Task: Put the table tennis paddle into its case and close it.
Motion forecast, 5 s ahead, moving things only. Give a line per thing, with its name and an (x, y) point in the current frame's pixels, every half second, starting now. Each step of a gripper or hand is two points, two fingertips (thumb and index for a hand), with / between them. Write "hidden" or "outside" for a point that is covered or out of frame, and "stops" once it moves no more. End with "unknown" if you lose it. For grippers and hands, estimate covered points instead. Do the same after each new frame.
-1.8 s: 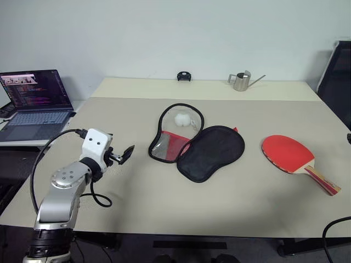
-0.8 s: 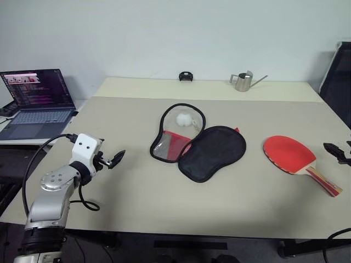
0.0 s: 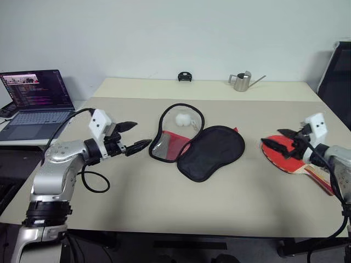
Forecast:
red and black paddle case: (196, 144) (195, 144) (194, 143) (193, 146) (191, 148) (194, 151) (199, 151) (205, 151) (212, 151) stops
white zipper charm: (183, 119) (182, 119) (180, 119) (179, 119) (179, 119) (179, 120) (182, 123) (185, 125) stops
left gripper: (152, 140)/(138, 123) (166, 146)/(157, 126) (166, 147)/(159, 127) (165, 149)/(158, 129) (164, 152)/(158, 131) (164, 155)/(158, 135) (166, 157)/(160, 136) (166, 159)/(161, 138) (178, 162)/(174, 140) (183, 164)/(180, 142) (184, 165)/(181, 143)
right gripper: (261, 139)/(277, 130) (231, 164)/(246, 159) (205, 170)/(219, 163) (204, 172)/(214, 167) (204, 174)/(209, 170) (210, 174)/(213, 172) (222, 171)/(224, 169) (234, 168)/(236, 165) (245, 165)/(246, 162) (247, 160)/(247, 155) (255, 157)/(260, 148)

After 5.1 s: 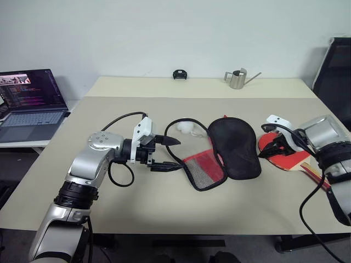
red table tennis paddle: (290, 157) (291, 157) (290, 157) (288, 157) (286, 156) (290, 141) (260, 128) (236, 136) (234, 141) stops
left gripper: (184, 165)/(181, 143) (191, 165)/(188, 142) (194, 166)/(191, 142) (198, 167)/(195, 142) (200, 168)/(197, 142) (192, 163)/(188, 138) (186, 158)/(181, 134) (185, 156)/(179, 133) stops
right gripper: (258, 156)/(264, 147) (273, 153)/(288, 143) (281, 159)/(295, 151) (288, 165)/(302, 159) (295, 170)/(305, 165) (297, 158)/(308, 154) (264, 145)/(274, 142) (238, 151)/(246, 147) (235, 157)/(244, 152) (235, 158)/(245, 153) (224, 158)/(236, 150)

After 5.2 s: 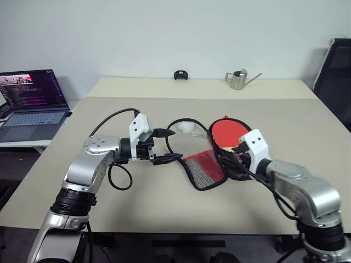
red table tennis paddle: (233, 142) (233, 142) (234, 142) (236, 143) (237, 143) (238, 143) (238, 143) (234, 142) (229, 142) (227, 143) (218, 150)
red and black paddle case: (213, 152) (213, 152) (214, 152) (225, 147) (238, 145) (240, 149) (239, 149) (235, 148) (231, 147) (229, 148) (220, 155)
left gripper: (183, 155)/(175, 133) (163, 147)/(150, 132) (168, 152)/(156, 139) (204, 141)/(191, 127) (232, 130)/(217, 115) (219, 129)/(205, 114) (202, 131)/(190, 114) (202, 131)/(190, 114) (202, 131)/(190, 113) (184, 150)/(175, 131) (172, 170)/(166, 150)
right gripper: (219, 158)/(231, 148) (236, 148)/(245, 134) (241, 143)/(250, 128) (250, 136)/(260, 121) (260, 131)/(271, 118) (260, 136)/(276, 125) (254, 144)/(272, 134) (246, 149)/(262, 142) (240, 152)/(250, 148) (237, 155)/(241, 152) (228, 162)/(232, 159)

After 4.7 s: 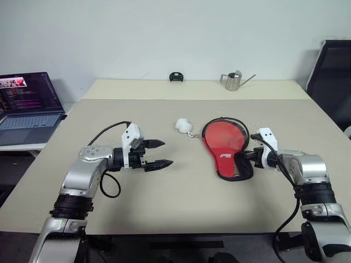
red table tennis paddle: (226, 144) (213, 155) (209, 166) (210, 177) (211, 181) (213, 182) stops
red and black paddle case: (228, 148) (214, 159) (211, 171) (211, 183) (213, 187) (214, 188) stops
white zipper charm: (183, 125) (185, 127) (185, 132) (183, 140) (183, 143) stops
left gripper: (173, 162)/(165, 143) (172, 176)/(167, 155) (172, 189)/(170, 165) (172, 201)/(173, 174) (172, 205)/(174, 178) (172, 207)/(173, 179) (180, 196)/(178, 169) (191, 181)/(187, 157) (203, 183)/(198, 159) (216, 184)/(208, 162) (204, 171)/(193, 151)
right gripper: (236, 156)/(240, 153) (223, 166)/(226, 163) (220, 178)/(223, 175) (221, 190)/(225, 187) (223, 195)/(227, 191) (225, 196)/(228, 193) (230, 190)/(238, 182) (233, 180)/(245, 168) (234, 170)/(247, 159) (235, 160)/(249, 149) (224, 164)/(236, 152)

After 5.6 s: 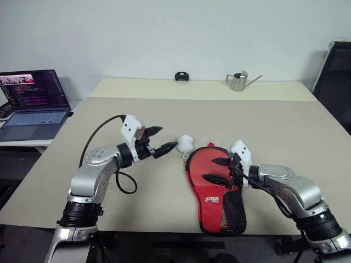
white zipper charm: (185, 144) (184, 144) (184, 144) (185, 144) (186, 142) (188, 141) (189, 136) (189, 131) (189, 127) hidden hidden
left gripper: (178, 142)/(163, 128) (178, 138)/(164, 126) (186, 145)/(173, 133) (192, 151)/(180, 139) (191, 148)/(183, 140) (191, 146)/(186, 142) (191, 141)/(187, 136) (192, 135)/(188, 131) (192, 130)/(188, 127) (203, 128)/(199, 125) (213, 126)/(210, 123)
right gripper: (201, 175)/(211, 161) (201, 177)/(211, 161) (200, 176)/(210, 160) (200, 177)/(211, 160) (199, 177)/(211, 161) (198, 178)/(210, 161) (195, 177)/(208, 161) (193, 176)/(206, 161) (191, 176)/(205, 161) (194, 181)/(210, 166) (196, 185)/(215, 172)

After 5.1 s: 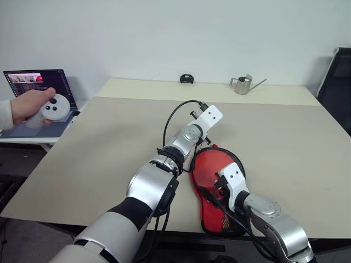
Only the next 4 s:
white zipper charm: hidden hidden hidden (219, 138) (220, 138) (221, 138) (223, 138) (225, 138) (229, 138)
white VR controller: (50, 110) (57, 131) (32, 140) hidden hidden hidden hidden hidden hidden
left gripper: (216, 125)/(212, 122) (226, 129)/(223, 125) (229, 135)/(224, 130) (219, 140)/(210, 127) (215, 143)/(206, 128) (215, 160)/(209, 141) (216, 176)/(212, 153) (220, 179)/(216, 158) (224, 180)/(218, 159)
right gripper: (197, 186)/(216, 173) (197, 186)/(216, 173) (195, 185)/(214, 173) (193, 180)/(210, 167) (210, 175)/(225, 162) (230, 170)/(245, 157) (251, 165)/(265, 152) (246, 156)/(261, 145) (239, 151)/(253, 141)
human hand: (53, 90)/(59, 104) (67, 113)/(68, 126) (46, 121)/(64, 138) outside outside outside outside outside outside

